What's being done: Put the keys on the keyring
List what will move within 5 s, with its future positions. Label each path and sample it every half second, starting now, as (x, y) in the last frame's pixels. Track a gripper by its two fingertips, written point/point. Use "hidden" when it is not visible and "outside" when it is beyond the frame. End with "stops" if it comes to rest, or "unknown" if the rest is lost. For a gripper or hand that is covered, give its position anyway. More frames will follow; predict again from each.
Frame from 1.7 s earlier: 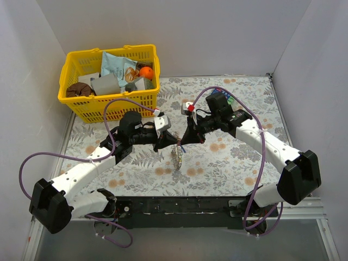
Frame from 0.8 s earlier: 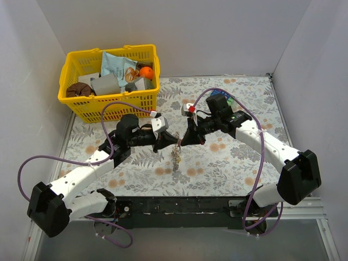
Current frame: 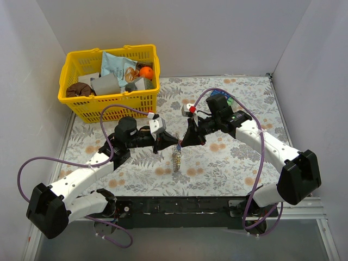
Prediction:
metal keyring disc with tagged keys: (177, 154) (178, 154) (178, 154) (178, 154) (178, 154) (178, 155) (178, 156) (178, 157) (178, 159) (177, 160) (176, 162)
key with blue tag: (179, 147) (180, 147) (180, 147) (180, 147) (180, 148) (180, 149) (180, 151) (180, 153) (180, 154) stops
robot's left gripper: (178, 141)/(179, 142) (179, 140)/(179, 141) (179, 140)/(179, 141) (179, 140)/(179, 141) (179, 140)/(179, 141) (179, 140)/(179, 141) (179, 140)/(179, 141) (179, 140)/(179, 141) (179, 147)/(179, 148) (177, 150)/(177, 151) (177, 149)/(178, 150)
robot's right gripper: (181, 145)/(181, 145) (184, 144)/(184, 136) (183, 142)/(183, 136) (182, 143)/(181, 139) (180, 143)/(180, 143) (180, 144)/(180, 144) (180, 146)/(180, 144) (183, 146)/(183, 140) (185, 148)/(185, 142) (184, 148)/(183, 143) (179, 152)/(178, 148)

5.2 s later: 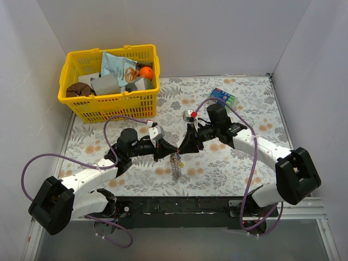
metal keyring disc with tagged keys: (176, 163) (176, 163) (177, 163) (177, 163) (183, 160) (184, 162) (184, 162) stops
robot's left gripper: (177, 149)/(178, 150) (177, 149)/(178, 150) (177, 149)/(177, 150) (176, 143)/(178, 150) (176, 144)/(179, 153) (176, 147)/(178, 155) (178, 150)/(178, 156) (179, 149)/(179, 155) (180, 150)/(180, 151) (177, 140)/(180, 151) (176, 137)/(179, 149)

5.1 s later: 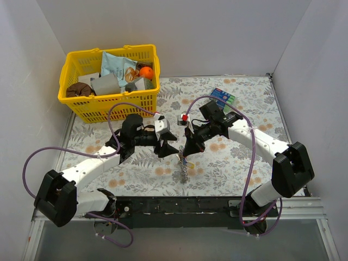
metal keyring disc with tagged keys: (183, 165) (184, 165) (186, 165) (184, 168) (181, 172) (179, 174) stops
key with blue tag: (184, 161) (185, 161) (188, 160) (191, 160) (193, 163) (192, 165) stops
robot's left gripper: (177, 140)/(179, 151) (182, 148)/(182, 154) (182, 151)/(182, 158) (182, 150)/(182, 157) (184, 153)/(184, 160) (185, 155)/(186, 160) (187, 153)/(188, 157) (187, 154)/(188, 157) (187, 156)/(188, 159) stops
robot's right gripper: (183, 155)/(183, 155) (183, 155)/(183, 155) (187, 153)/(187, 153) (191, 155)/(191, 155) (193, 159)/(193, 159) (190, 160)/(190, 160) stops

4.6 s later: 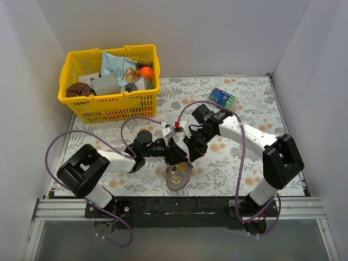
robot's left gripper: (187, 155)/(189, 160) (187, 154)/(189, 160) (185, 157)/(187, 166) (185, 154)/(187, 164) (185, 157)/(187, 162) (187, 157)/(188, 159) (188, 157)/(188, 158) (185, 162)/(185, 163) (186, 159)/(186, 160) stops
robot's right gripper: (190, 161)/(190, 161) (190, 161)/(190, 161) (189, 161)/(189, 161) (188, 160)/(188, 160) (188, 160)/(188, 160) (188, 159)/(188, 159) (188, 158)/(188, 158) (187, 151)/(190, 141) (187, 150)/(191, 139) (189, 152)/(191, 148) (189, 157)/(190, 153)

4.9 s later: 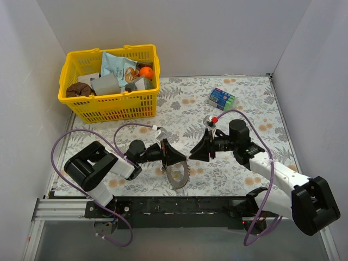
key with blue tag: (186, 162) (186, 162) (186, 162) (186, 162) (186, 162) (187, 161) (189, 165) (191, 167) stops
robot's left gripper: (186, 157)/(187, 158) (186, 157)/(187, 158) (186, 158)/(187, 158) (187, 157)/(187, 158) (186, 158)/(186, 160) (186, 146)/(187, 157) (187, 146)/(188, 158) (186, 154)/(187, 163) (191, 161)/(191, 168) stops
robot's right gripper: (189, 156)/(190, 152) (189, 159)/(190, 156) (188, 158)/(188, 156) (187, 157)/(187, 156) (187, 158)/(187, 158) (189, 155)/(189, 155) (190, 161)/(190, 161) (193, 164)/(193, 164) stops

